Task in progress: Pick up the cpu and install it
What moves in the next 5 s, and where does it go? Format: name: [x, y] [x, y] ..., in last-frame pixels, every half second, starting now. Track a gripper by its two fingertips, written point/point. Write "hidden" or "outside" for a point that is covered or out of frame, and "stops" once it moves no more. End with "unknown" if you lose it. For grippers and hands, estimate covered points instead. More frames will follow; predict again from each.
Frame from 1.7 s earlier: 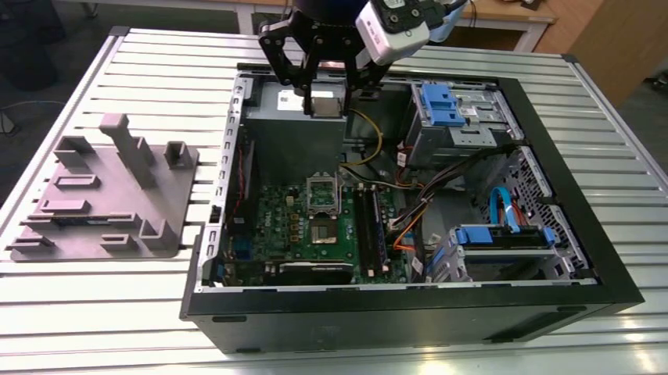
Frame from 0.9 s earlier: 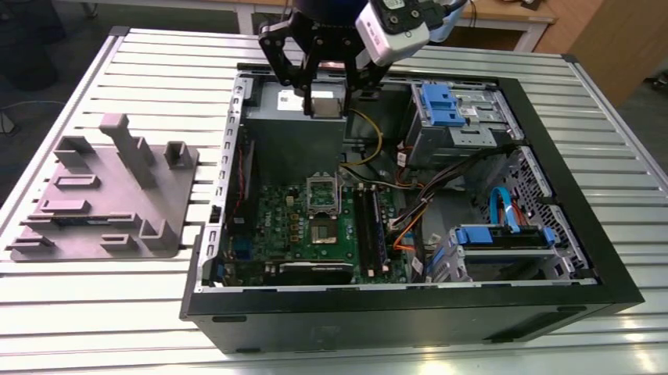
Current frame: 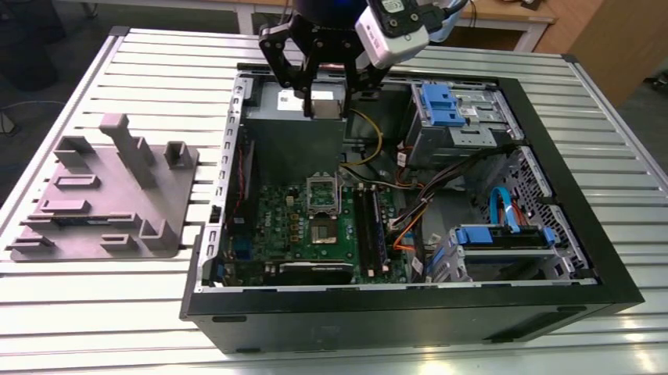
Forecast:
silver square CPU: [326, 108] [326, 110] [326, 111] [326, 114] [326, 115] [325, 117] [325, 119] [325, 122] stops
black robot gripper: [308, 114]/[344, 115] [308, 115]/[344, 116] [308, 116]/[344, 117] [308, 118]/[343, 119] [308, 119]/[343, 120] [308, 121]/[343, 122] [308, 124]/[343, 125] [308, 127]/[342, 128] stops

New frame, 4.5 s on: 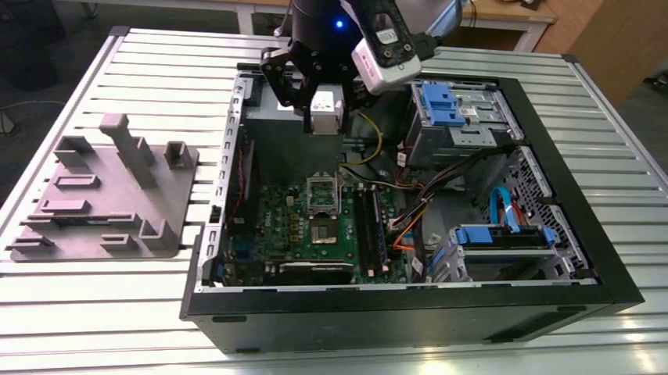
silver square CPU: [325, 124] [325, 126] [325, 128] [325, 131] [325, 132] [325, 133] [325, 135] stops
black robot gripper: [308, 129]/[342, 130] [308, 131]/[342, 132] [308, 134]/[342, 135] [308, 136]/[342, 137] [308, 138]/[342, 139] [308, 138]/[342, 139] [308, 140]/[342, 141] stops

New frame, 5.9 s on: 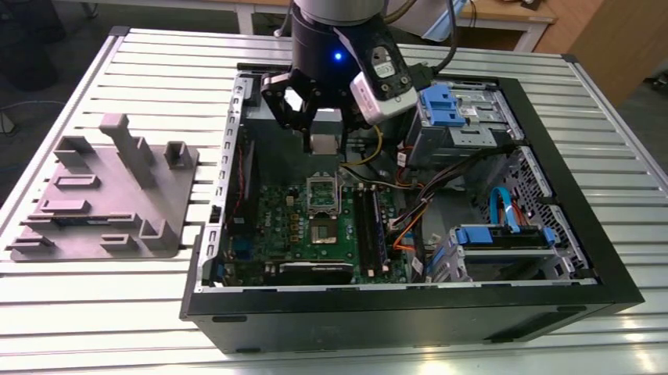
silver square CPU: [324, 145] [324, 145] [324, 146] [324, 147] [324, 149] [324, 150] [324, 151] [324, 152] [324, 153] [323, 156] [323, 159]
black robot gripper: [307, 149]/[341, 150] [307, 150]/[341, 151] [307, 151]/[341, 152] [307, 152]/[341, 153] [307, 153]/[341, 155] [307, 155]/[340, 156] [307, 157]/[340, 158] [307, 157]/[340, 158] [307, 158]/[340, 159] [307, 161]/[340, 162] [307, 164]/[339, 165]

